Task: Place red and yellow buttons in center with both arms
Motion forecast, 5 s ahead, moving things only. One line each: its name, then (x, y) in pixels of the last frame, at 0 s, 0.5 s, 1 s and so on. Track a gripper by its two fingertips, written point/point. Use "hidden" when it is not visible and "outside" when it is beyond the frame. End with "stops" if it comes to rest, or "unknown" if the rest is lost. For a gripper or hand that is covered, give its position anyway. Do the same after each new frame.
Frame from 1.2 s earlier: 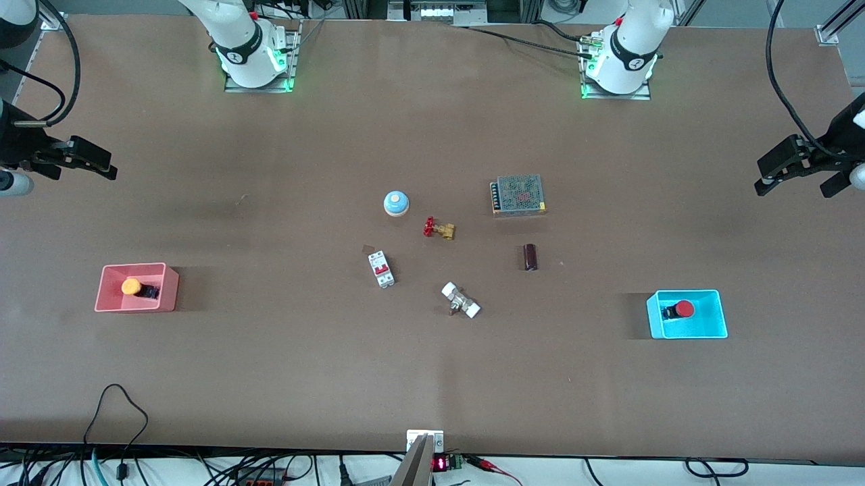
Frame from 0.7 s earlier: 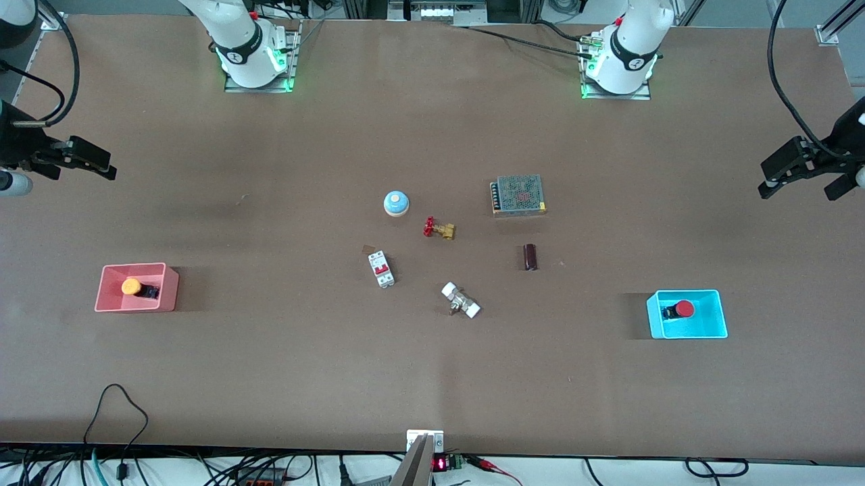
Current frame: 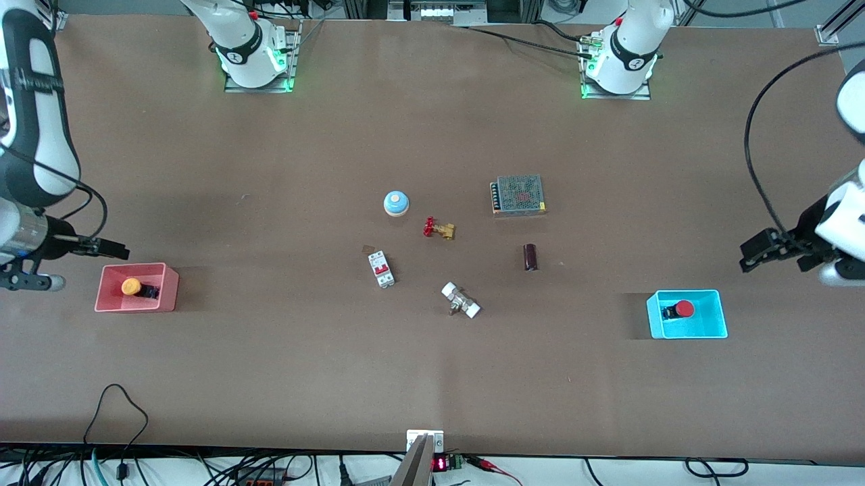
yellow push button: (139, 288) (139, 288) (139, 288) (139, 288) (139, 288) (134, 292) (114, 282) (192, 272) (250, 274) (277, 267) (288, 265)
red push button: (679, 309) hidden hidden hidden (679, 309) (681, 310) (693, 306) (639, 293) (585, 291) (560, 287) hidden
robot's left gripper: (743, 268)/(796, 267) (710, 303)/(757, 303) (682, 312)/(723, 314) (667, 313)/(705, 315) (667, 309)/(694, 311) (674, 310)/(689, 310) (689, 305)/(705, 306) (630, 291)/(646, 291) (580, 292)/(595, 291) (555, 289)/(569, 287) (547, 291)/(578, 287)
robot's right gripper: (85, 251)/(125, 255) (105, 270)/(144, 272) (108, 281)/(147, 279) (115, 285)/(152, 282) (124, 287)/(151, 285) (128, 291)/(144, 289) (103, 283)/(121, 281) (190, 267)/(207, 265) (244, 271)/(260, 268) (268, 262)/(284, 260) (279, 262)/(294, 261)

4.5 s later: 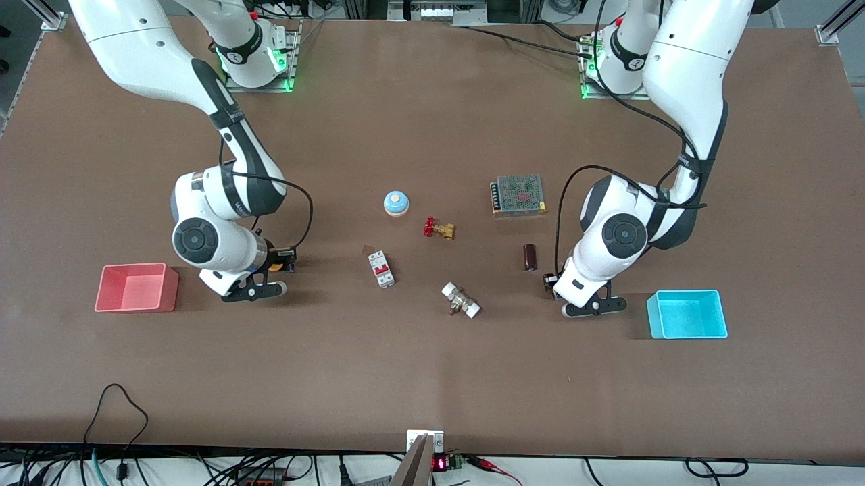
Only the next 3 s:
robot's left gripper: (555, 289)/(569, 287) (547, 292)/(580, 288) (583, 298)/(623, 292) (654, 273)/(700, 271) (708, 232)/(761, 236) (729, 208)/(786, 213) (740, 194)/(799, 199)
robot's right gripper: (271, 262)/(286, 260) (280, 263)/(295, 261) (268, 268)/(301, 266) (213, 256)/(256, 257) (126, 238)/(175, 246) (30, 202)/(88, 205) (43, 184)/(99, 185)

